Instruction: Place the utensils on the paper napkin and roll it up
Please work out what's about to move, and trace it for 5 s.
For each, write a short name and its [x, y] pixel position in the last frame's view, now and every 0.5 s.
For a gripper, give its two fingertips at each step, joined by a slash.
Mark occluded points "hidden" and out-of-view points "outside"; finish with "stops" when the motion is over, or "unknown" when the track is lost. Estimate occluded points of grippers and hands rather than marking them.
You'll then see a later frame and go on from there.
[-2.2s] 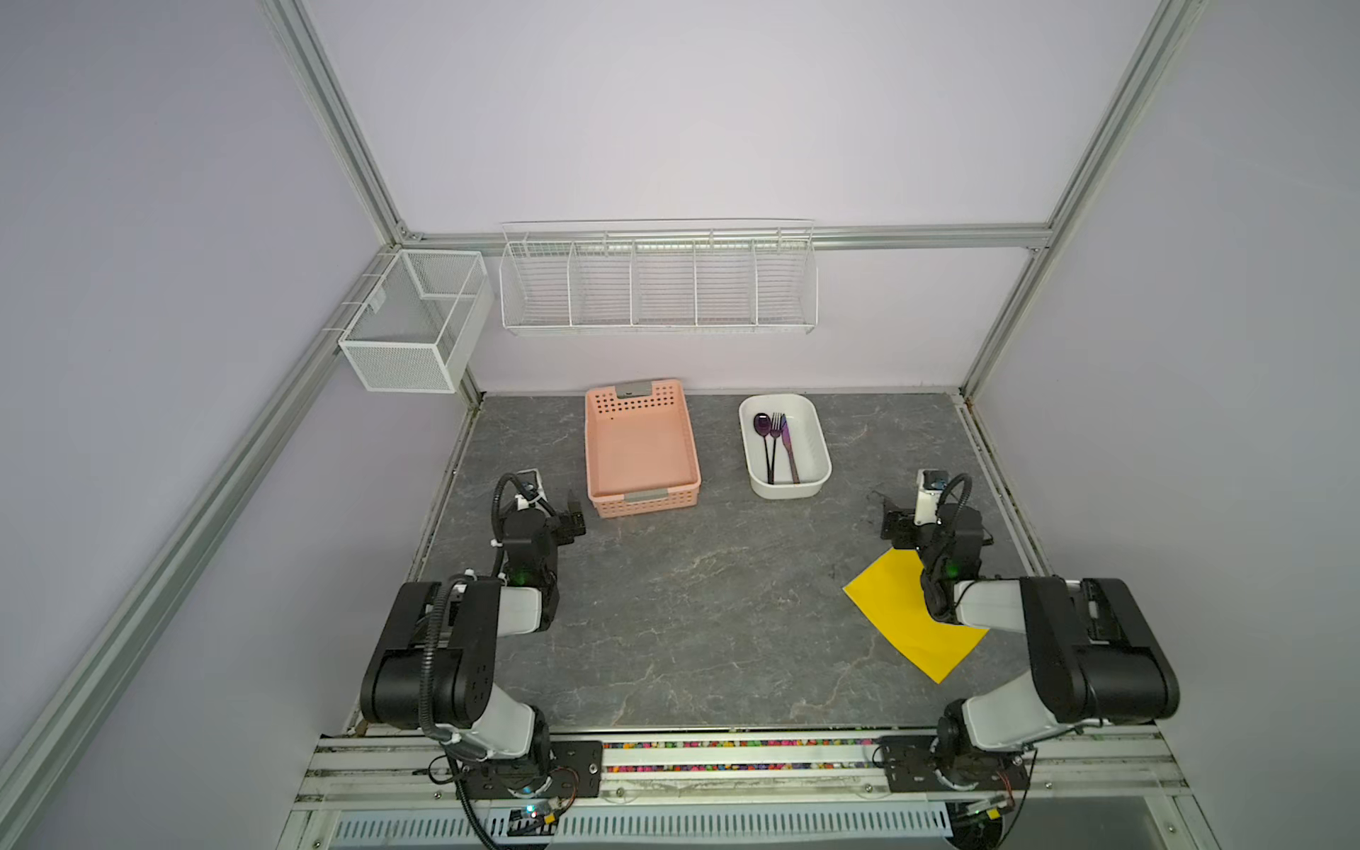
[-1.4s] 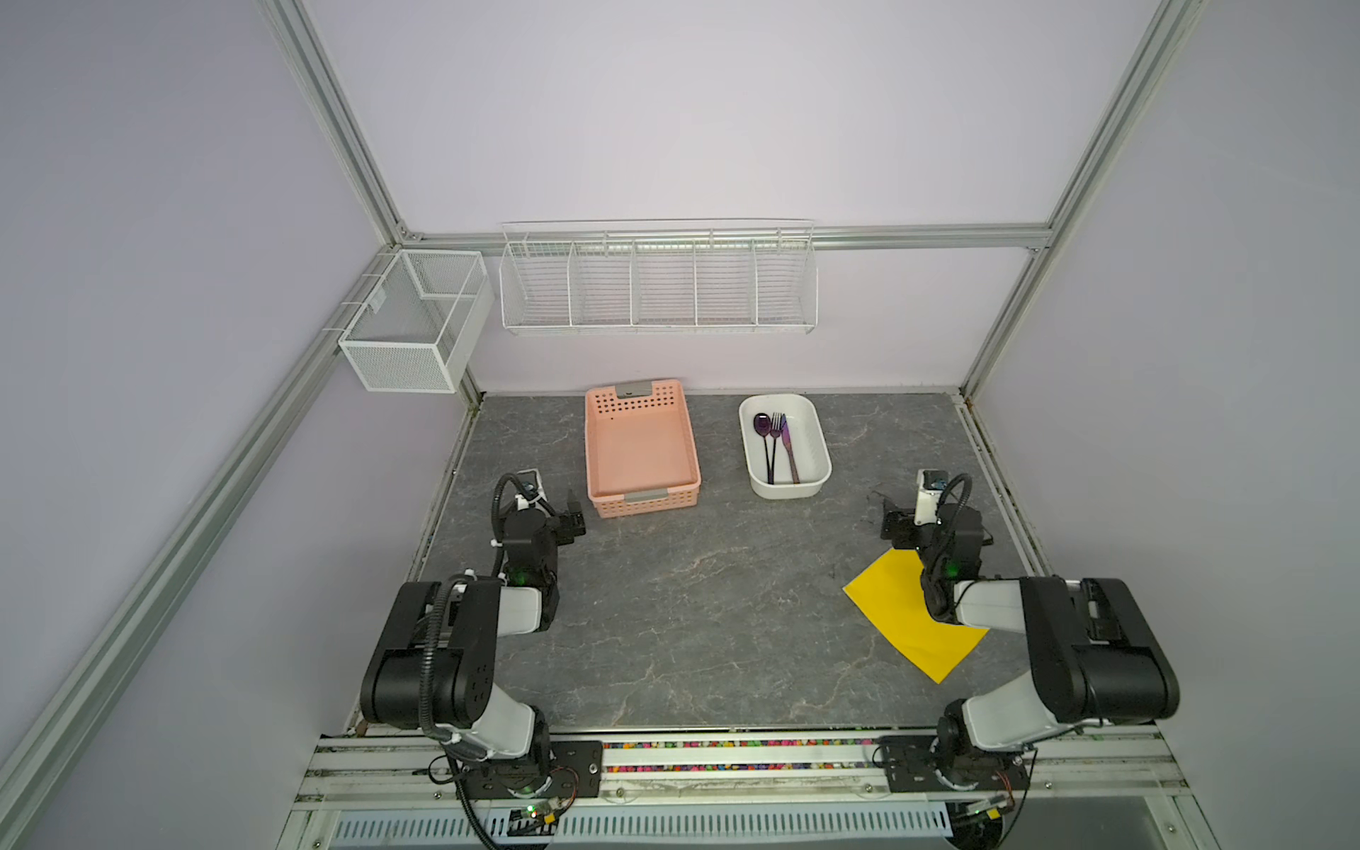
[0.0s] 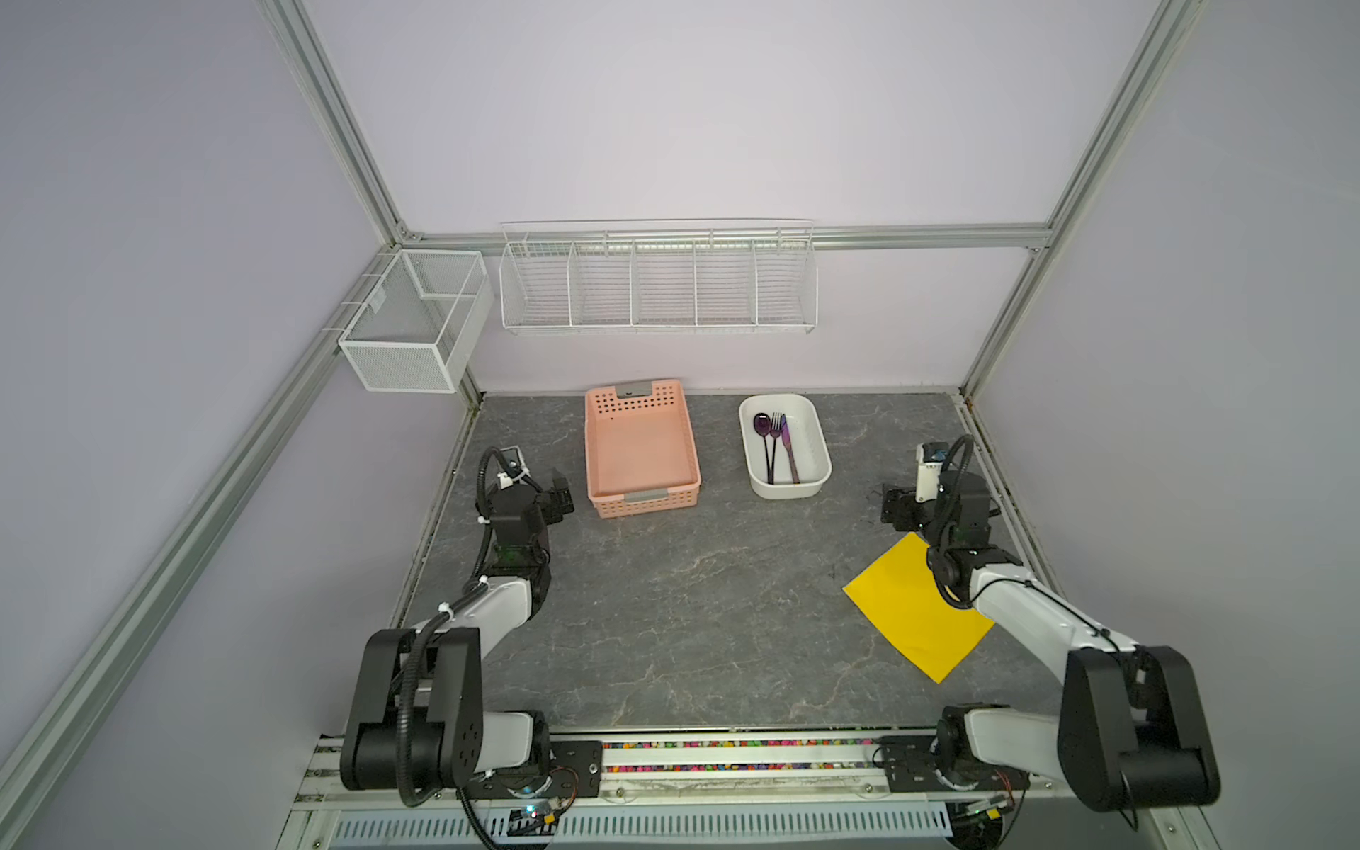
yellow paper napkin: [922, 606] [922, 606] [922, 606] [922, 606] [895, 603] [866, 600] [821, 595] [793, 590] [782, 590] stops
robot's left gripper: [499, 487]/[553, 474] [498, 468]/[552, 445] [525, 455]/[580, 443] [530, 484]/[583, 471] stops
robot's right gripper: [885, 486]/[931, 486] [864, 524]/[911, 535] [840, 561]/[884, 577] [826, 576]/[866, 594] [804, 577]/[842, 592] [768, 581]/[807, 593] [723, 581]/[763, 591] [690, 574]/[730, 585] [681, 578]/[721, 587] [675, 578]/[715, 586] [671, 572]/[712, 581]

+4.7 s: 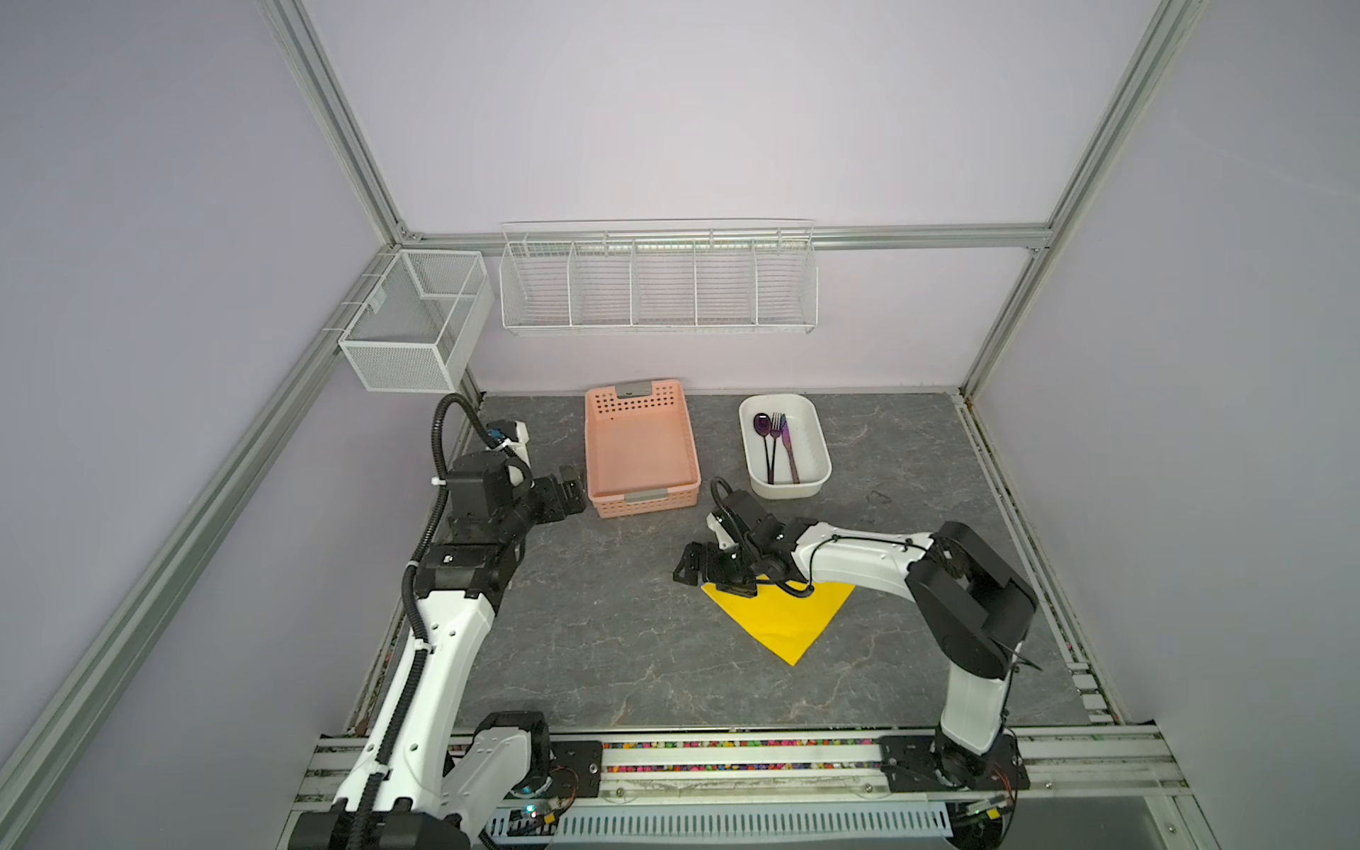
robot's right gripper: [675, 577]/[715, 586] [670, 566]/[711, 574] [714, 516]/[755, 521] [773, 468]/[806, 472] [779, 454]/[797, 456] [771, 446]/[783, 448] [767, 439]/[775, 441] [763, 437]/[771, 438] [763, 441]/[771, 442] [764, 448]/[770, 449] [757, 459]/[772, 460]

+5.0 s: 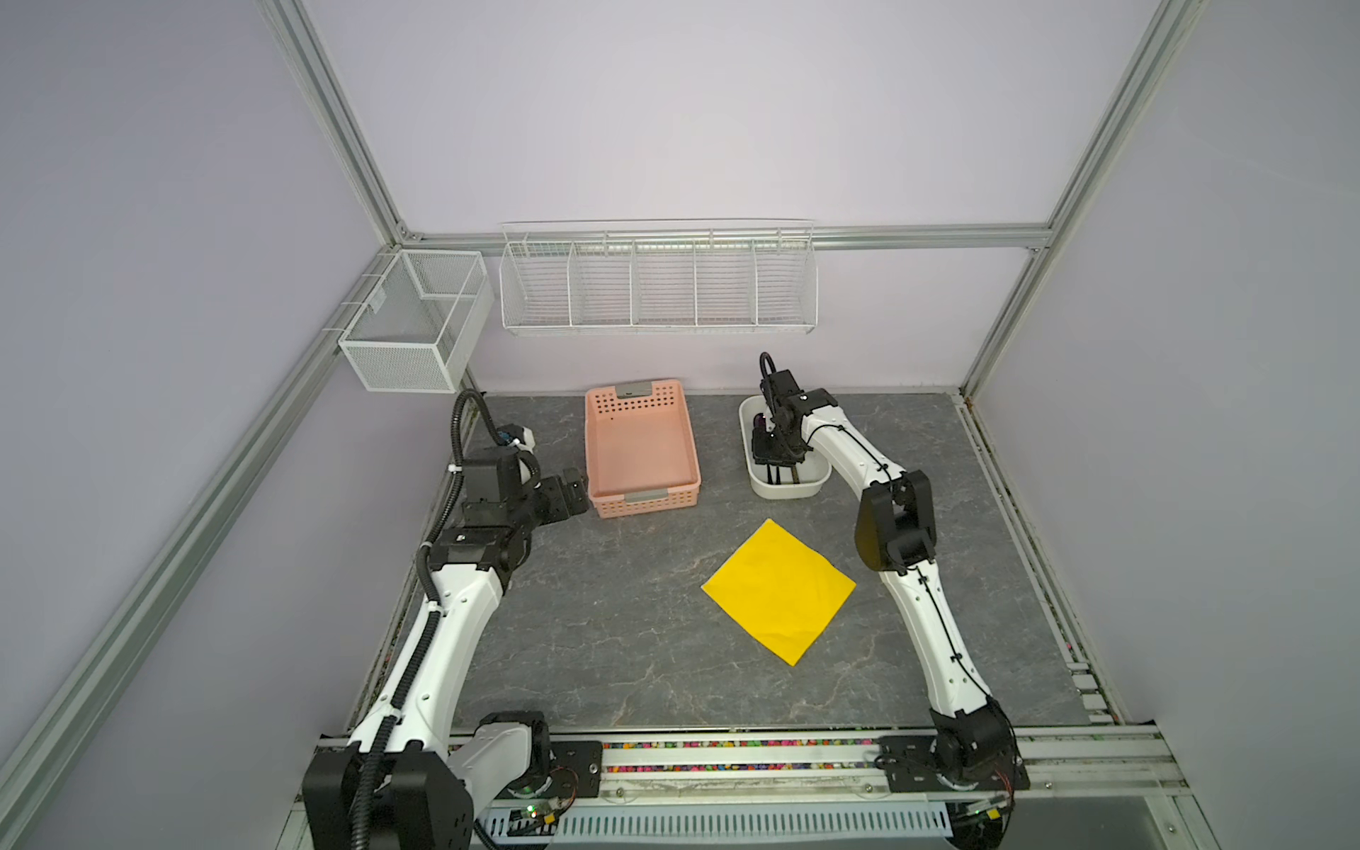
purple spoon: [765, 444] [759, 453] [752, 464] [752, 467] [752, 467] [752, 467] [754, 467] [754, 467] [761, 463] [774, 469] [795, 482]
robot's left gripper: [531, 490]/[584, 477] [533, 490]/[585, 477] [534, 490]/[586, 477] [534, 490]/[586, 477] [534, 490]/[586, 477] [535, 491]/[587, 478] [535, 491]/[587, 479] [535, 491]/[587, 479] [541, 493]/[589, 479] [645, 502]/[673, 497] [740, 555]/[764, 554]
robot's right gripper: [757, 460]/[772, 461] [753, 482]/[771, 482] [756, 506]/[775, 506] [748, 471]/[763, 472] [753, 467]/[764, 467] [751, 465]/[760, 465] [752, 466]/[757, 466] [753, 466]/[755, 466] [757, 450]/[759, 450] [772, 459]/[773, 459] [799, 478]/[800, 478]

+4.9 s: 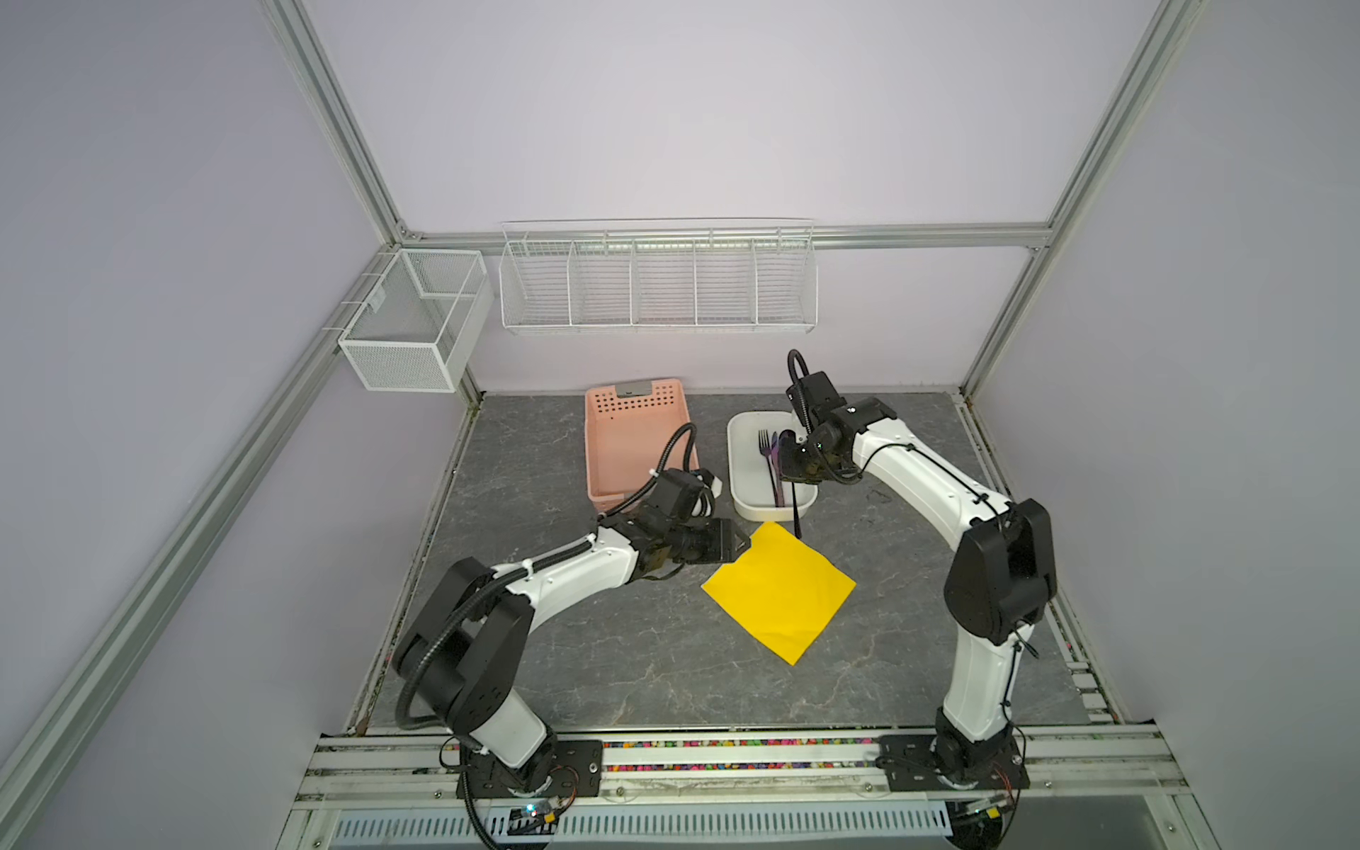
yellow paper napkin: [780, 591] [780, 591] [777, 595] [765, 606] [749, 612] stops
purple spoon: [793, 480] [803, 488] [810, 494] [808, 497] [798, 502] [791, 507] [773, 534] [744, 568] [724, 587] stops
robot's left gripper: [723, 545]/[746, 543] [749, 581]/[773, 581] [741, 596]/[765, 595] [724, 613]/[749, 615] [708, 615]/[734, 619] [701, 610]/[729, 613] [684, 569]/[713, 570] [612, 520]/[644, 515] [602, 508]/[633, 503] stops
robot's right gripper: [791, 474]/[792, 474] [807, 485]/[808, 485] [810, 486]/[812, 486] [807, 491]/[808, 491] [796, 495]/[797, 495] [790, 499]/[791, 499] [772, 522]/[774, 522] [738, 558]/[739, 558] [724, 577]/[725, 577] stops

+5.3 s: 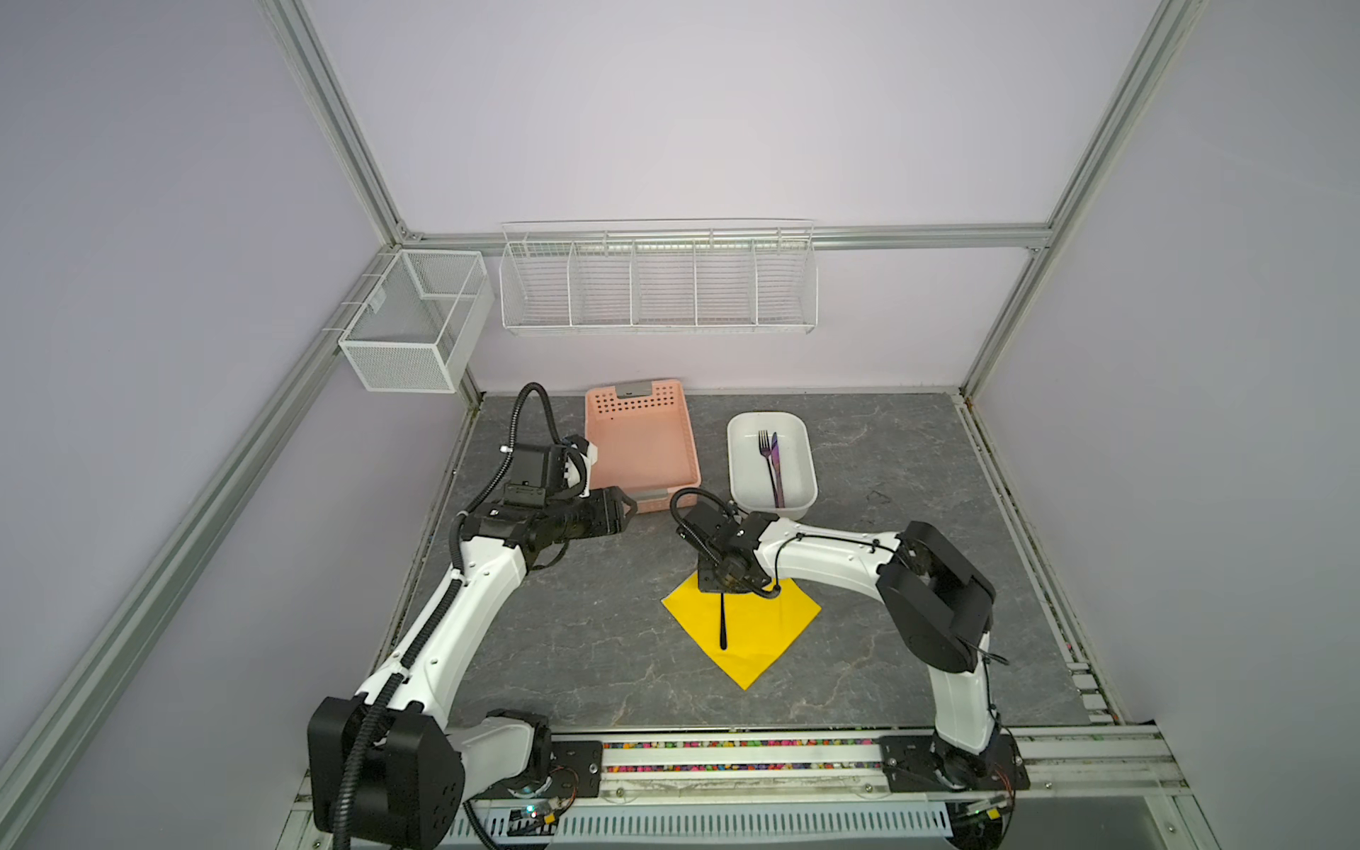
robot's right gripper: [720, 578]/[722, 578] [719, 579]/[724, 580] [716, 579]/[726, 579] [719, 552]/[730, 553] [762, 498]/[773, 499] [777, 481]/[786, 482] [767, 463]/[775, 464] stops

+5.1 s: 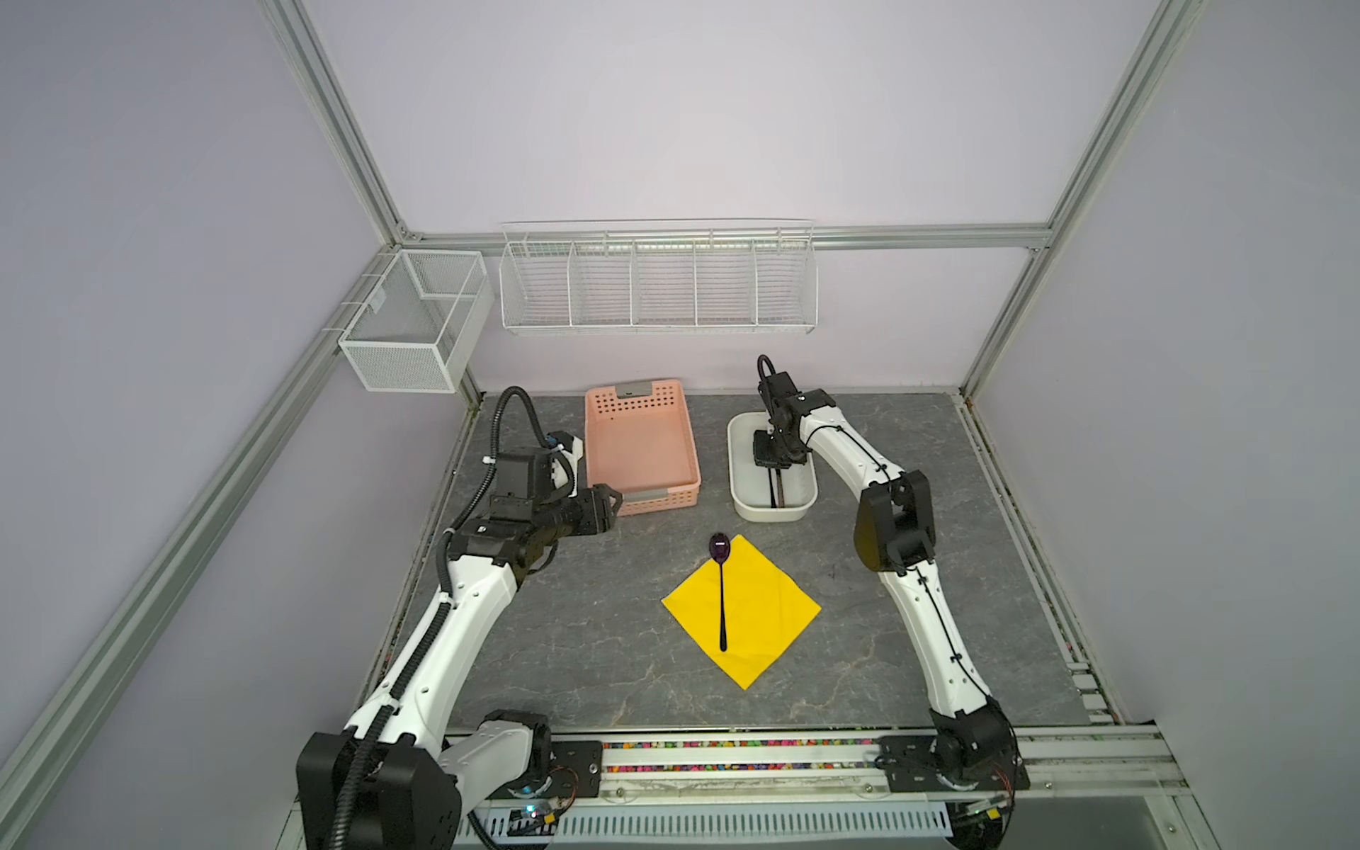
purple fork: [767, 467] [767, 467] [768, 465] [768, 464] [773, 498] [767, 547] [752, 576] [744, 583] [742, 589] stops
robot's right gripper: [768, 464]/[770, 464] [768, 464]/[769, 464] [768, 455]/[769, 455] [766, 446]/[768, 446] [769, 476]/[770, 476] [768, 527]/[769, 527] [747, 555]/[749, 555] [742, 562]/[743, 562] [740, 566]/[742, 566] stops

